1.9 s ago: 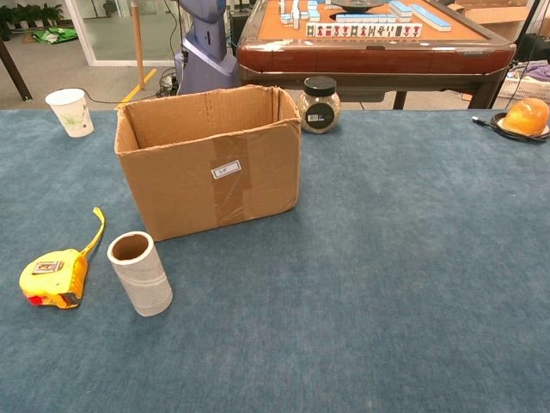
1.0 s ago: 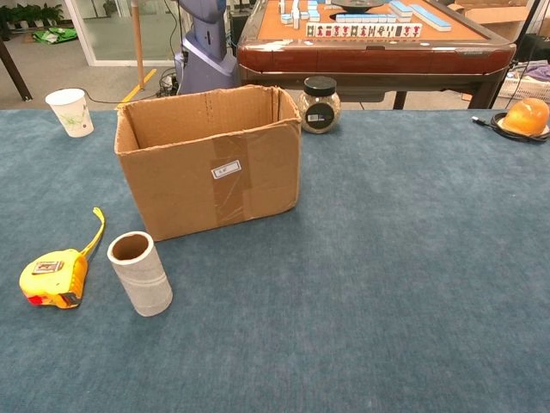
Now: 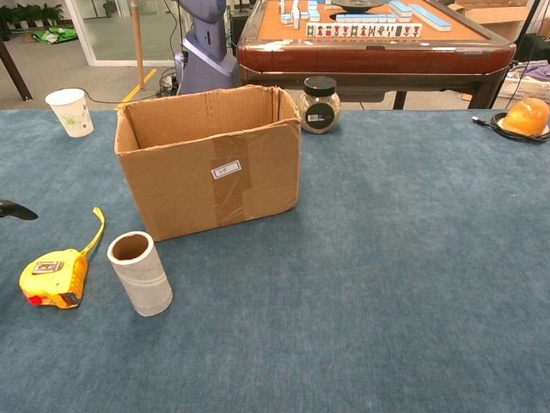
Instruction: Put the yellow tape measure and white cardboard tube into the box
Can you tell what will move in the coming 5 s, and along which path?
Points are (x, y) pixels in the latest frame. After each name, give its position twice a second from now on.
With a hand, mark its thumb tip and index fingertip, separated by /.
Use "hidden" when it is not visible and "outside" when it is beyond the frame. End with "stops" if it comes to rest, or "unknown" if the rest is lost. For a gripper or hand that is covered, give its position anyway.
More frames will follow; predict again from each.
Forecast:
yellow tape measure: (55, 277) (55, 277) (55, 277) (55, 277) (55, 277) (52, 276) (39, 254) (4, 160) (29, 92) (116, 88) (145, 87)
five-fingered robot hand: (0, 293)/(37, 217) (17, 307)/(63, 233) (28, 317)/(78, 247) (37, 316)/(83, 252) (49, 308)/(84, 252) (53, 303)/(79, 251) (43, 281)/(67, 228) (0, 189)/(21, 131) (33, 122)/(54, 66) (119, 115)/(138, 63) (148, 114)/(166, 63)

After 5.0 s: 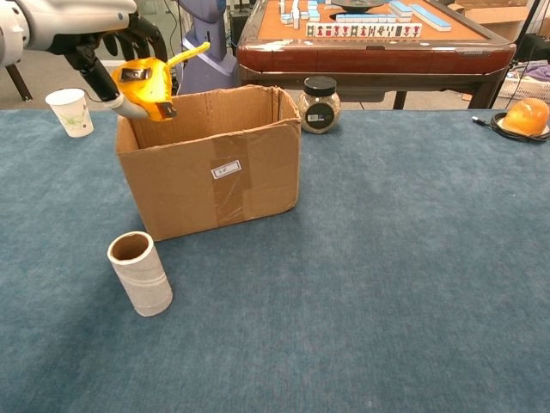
five-fingered robot hand: (148, 114)/(166, 63) (140, 127)/(171, 60) (99, 150)/(146, 77) (53, 199)/(116, 128) (38, 276)/(110, 206) (64, 291)/(127, 224) (85, 294)/(138, 231) (104, 296)/(150, 236) (121, 296)/(159, 243) (126, 294)/(151, 251) (128, 299)/(144, 257)

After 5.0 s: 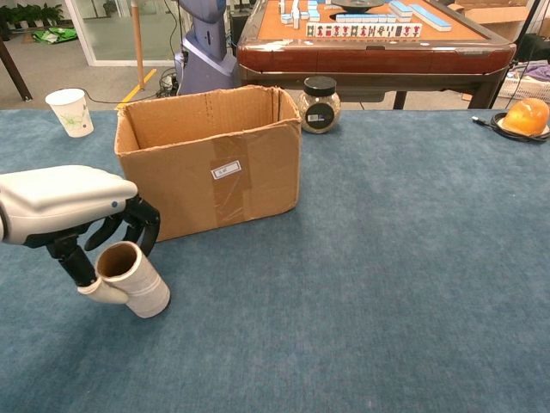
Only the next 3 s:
white cardboard tube: (133, 279) (121, 254) (91, 148) (135, 109) (170, 105) hidden hidden
five-fingered robot hand: (128, 299)/(144, 257) (116, 275)/(133, 230) (88, 170)/(105, 120) (136, 126)/(145, 80) (164, 104)/(177, 39) (115, 123)/(142, 35) outside

